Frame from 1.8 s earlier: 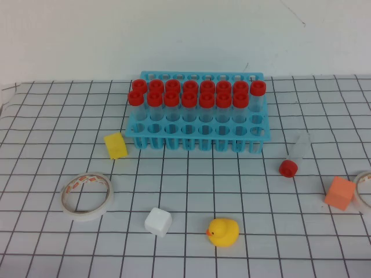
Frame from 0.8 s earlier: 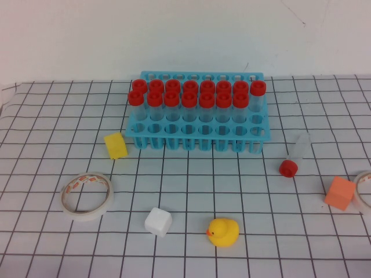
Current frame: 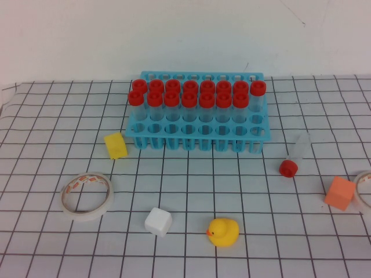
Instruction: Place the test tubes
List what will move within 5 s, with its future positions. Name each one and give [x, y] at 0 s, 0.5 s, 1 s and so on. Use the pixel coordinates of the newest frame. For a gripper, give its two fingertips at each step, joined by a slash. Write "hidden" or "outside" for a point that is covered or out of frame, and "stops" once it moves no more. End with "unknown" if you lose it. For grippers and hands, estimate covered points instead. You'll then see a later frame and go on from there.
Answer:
clear test tube with red cap: [296, 155] [296, 155] [296, 155] [296, 155] [296, 155] [296, 155] [296, 155] [293, 155] [278, 127] [260, 93] [140, 53]
right gripper: outside outside outside outside [332, 122]/[330, 115] [312, 155]/[306, 134] [307, 161]/[298, 139] [306, 161]/[300, 145] [289, 139]/[288, 120] [268, 110]/[271, 86] [145, 86]/[156, 51]

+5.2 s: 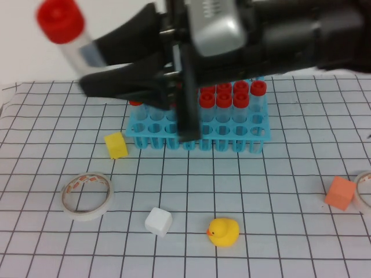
clear test tube with red cap: [76, 46] [31, 139] hidden hidden [6, 206] [9, 199] [59, 167] [126, 135] [182, 114] [237, 92] [252, 92]
left gripper: outside outside outside [0, 161]/[19, 170] [0, 160]/[16, 168] [0, 151]/[13, 158] [45, 121]/[68, 131] [114, 96]/[140, 108] [179, 81]/[200, 93] [244, 66]/[260, 78] [261, 67]/[275, 79]
right gripper: [81, 85]/[94, 44] [32, 168]/[42, 144] [19, 193]/[31, 160] [5, 218]/[19, 176] [0, 229]/[12, 189] [31, 220]/[34, 182] [136, 201]/[134, 179] outside outside outside outside

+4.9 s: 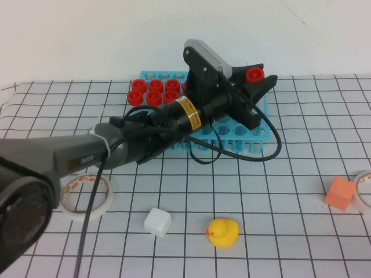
clear test tube with red cap: [252, 92] [252, 96] [256, 104] [255, 106] [254, 108] [252, 111] stops
left gripper: [261, 66]/[276, 78] [259, 71]/[273, 83] [265, 79]/[278, 91] [264, 77]/[285, 93] [261, 66]/[288, 84] [248, 34]/[272, 50] outside outside [72, 58]/[97, 56] [38, 104]/[55, 103] outside

